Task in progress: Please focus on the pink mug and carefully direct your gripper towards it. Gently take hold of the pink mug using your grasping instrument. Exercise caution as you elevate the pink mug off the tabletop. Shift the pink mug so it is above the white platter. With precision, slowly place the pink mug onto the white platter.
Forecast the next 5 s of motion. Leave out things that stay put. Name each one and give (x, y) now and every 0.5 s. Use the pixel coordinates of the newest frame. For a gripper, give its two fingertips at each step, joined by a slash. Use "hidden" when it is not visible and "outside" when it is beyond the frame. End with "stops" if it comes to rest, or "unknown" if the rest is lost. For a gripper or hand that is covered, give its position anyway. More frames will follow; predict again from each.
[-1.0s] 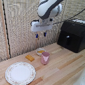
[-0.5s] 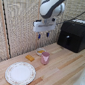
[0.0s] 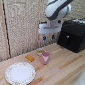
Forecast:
pink mug: (45, 58) (45, 58) (45, 58) (45, 58) (45, 58) (46, 58) (47, 54) (44, 48) (37, 45) (28, 49) (21, 58)
gripper: (53, 38)/(45, 39) (54, 43)/(46, 44) (55, 50)/(47, 51) (54, 56)/(47, 57) (55, 57)/(48, 58) (52, 57)/(50, 57) (51, 54)/(51, 54) (49, 46)/(49, 46) (42, 43)/(42, 43) (32, 46)/(32, 46) (24, 55)/(24, 55)

